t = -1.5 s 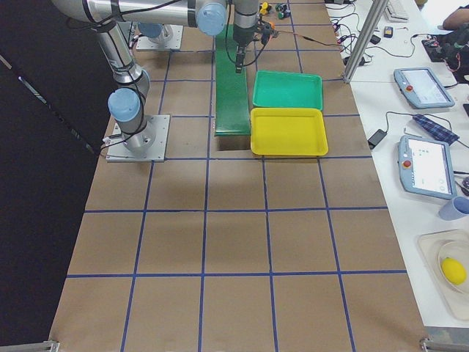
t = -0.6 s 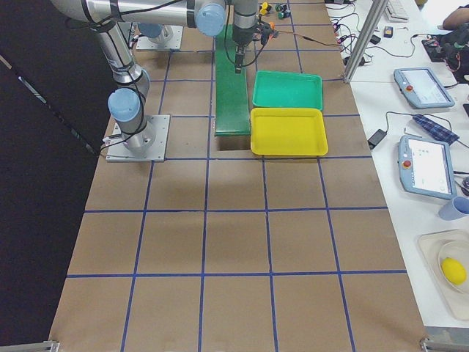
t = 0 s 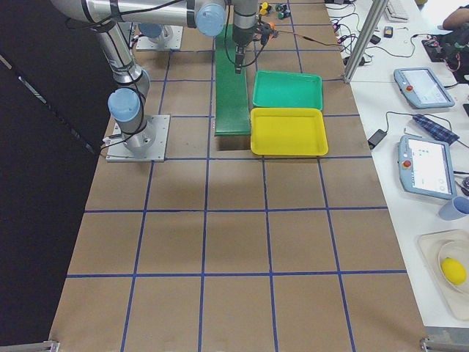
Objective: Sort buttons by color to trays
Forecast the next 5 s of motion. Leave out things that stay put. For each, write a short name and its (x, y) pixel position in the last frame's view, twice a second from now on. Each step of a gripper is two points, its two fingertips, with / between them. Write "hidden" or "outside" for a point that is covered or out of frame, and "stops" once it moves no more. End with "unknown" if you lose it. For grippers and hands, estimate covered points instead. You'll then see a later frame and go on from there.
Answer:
robot's left gripper: outside outside outside/(278, 4) (274, 12)/(278, 20) (269, 24)/(274, 31) (270, 28)/(273, 32) (267, 16)/(270, 20) (258, 5)/(263, 9) (241, 10)/(248, 14) (230, 15)/(238, 18) (227, 23)/(235, 26)

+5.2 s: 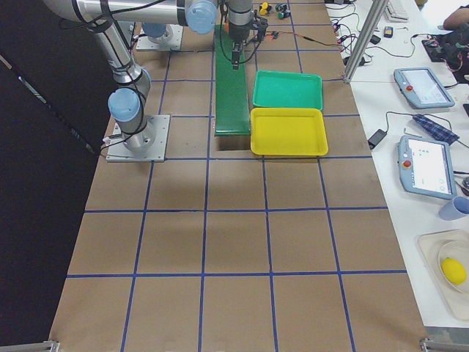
robot's left gripper: (228, 24)/(236, 26) (229, 20)/(241, 24) (232, 13)/(247, 17) outside outside (244, 1)/(254, 7) (241, 6)/(250, 12) (243, 6)/(248, 9) (245, 3)/(252, 6) (241, 18)/(248, 20) (231, 28)/(239, 30)

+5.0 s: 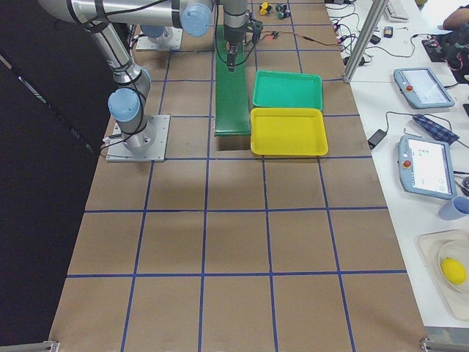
yellow push button: (267, 7) (267, 7) (267, 7) (267, 7) (267, 7) (267, 7) (267, 7) (265, 6) (262, 5) (254, 3) hidden
robot's left gripper: (232, 27)/(240, 29) (229, 29)/(238, 32) (233, 21)/(246, 24) (249, 1)/(262, 5) outside (262, 0)/(274, 5) (261, 6)/(273, 10) (261, 9)/(270, 12) (262, 6)/(267, 8) (251, 7)/(257, 9) (236, 14)/(243, 17)

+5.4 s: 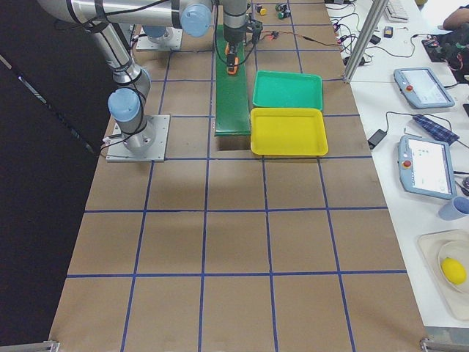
orange cylinder with white print: (232, 66) (232, 68) (232, 70) (232, 72) (231, 74) (230, 76) (230, 78) (230, 80) (230, 82) (231, 85) (231, 87)
plain orange cylinder: (229, 49) (230, 51) (230, 53) (230, 55) (230, 57) (230, 59) (230, 61) (230, 63) (230, 65) (231, 67) (231, 69)
yellow push button: (262, 10) (262, 10) (262, 10) (262, 10) (262, 10) (261, 10) (260, 10) (259, 10) (257, 8) (255, 3) hidden
robot's left gripper: (231, 20)/(237, 22) (229, 27)/(235, 29) (227, 25)/(236, 28) (231, 15)/(246, 20) outside/(256, 3) outside (260, 4)/(273, 7) (253, 10)/(265, 13) (255, 10)/(261, 11) (252, 9)/(257, 10) (239, 20)/(244, 21)

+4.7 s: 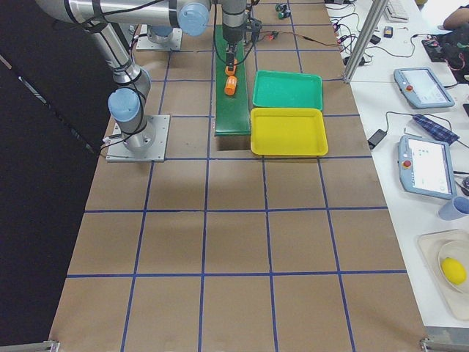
orange cylinder with white print: (231, 86) (231, 88) (231, 90) (231, 93) (231, 95) (232, 98) (232, 100) (232, 103) (232, 106) (232, 108) (232, 111)
plain orange cylinder: (231, 67) (231, 70) (231, 72) (231, 74) (231, 76) (232, 78) (232, 80) (232, 82) (231, 84) (231, 87) (231, 89)
yellow push button: hidden hidden hidden hidden (229, 58) (230, 59) (230, 61) (230, 63) (230, 65) (230, 67) (230, 69)
robot's left gripper: (248, 12)/(253, 13) (235, 24)/(241, 25) (231, 30)/(236, 31) (228, 27)/(241, 29) (242, 8)/(257, 9) outside outside outside (279, 6)/(292, 5) (278, 10)/(291, 9) (282, 11)/(289, 10)
robot's right gripper: (235, 55)/(231, 71) (235, 56)/(231, 72) (235, 59)/(231, 74) (237, 59)/(233, 75) (239, 60)/(235, 75) (241, 59)/(233, 74) (242, 61)/(229, 73) (242, 62)/(226, 72) (241, 65)/(222, 72) stops

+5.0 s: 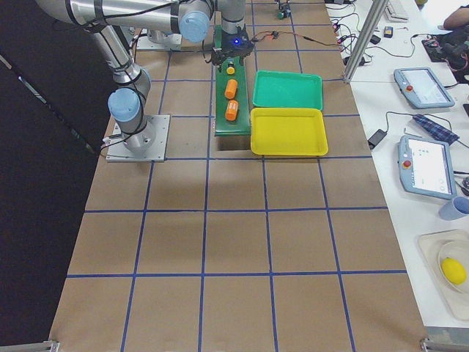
orange cylinder with white print: (232, 111) (232, 113) (232, 116) (232, 119) (232, 122) (232, 125) (229, 135) (226, 148) (222, 161) stops
plain orange cylinder: (231, 89) (231, 91) (231, 94) (232, 97) (232, 99) (232, 102) (232, 105) (232, 107) (232, 110) (232, 113) (232, 116)
yellow push button: (230, 69) (230, 71) (231, 73) (231, 75) (231, 78) (231, 80) (231, 83) (231, 85) (232, 88) (235, 89) (239, 91)
green push button: (283, 7) (272, 9) (261, 11) (253, 12) hidden hidden hidden hidden hidden hidden hidden
robot's left gripper: (282, 11)/(289, 11) (282, 5)/(288, 5) (268, 5)/(275, 5) (246, 19)/(253, 20) (233, 26)/(241, 28) (230, 25)/(237, 27) (229, 23)/(240, 26) (247, 2)/(261, 6) outside (288, 2)/(300, 5) (282, 12)/(294, 16)
robot's right gripper: (240, 66)/(220, 72) (240, 66)/(219, 69) (238, 69)/(217, 70) (241, 68)/(221, 70) (241, 68)/(222, 70) (243, 67)/(224, 70) (245, 70)/(226, 73) (243, 75)/(225, 76) (242, 81)/(224, 82) (243, 87)/(226, 88) (242, 90)/(235, 91)

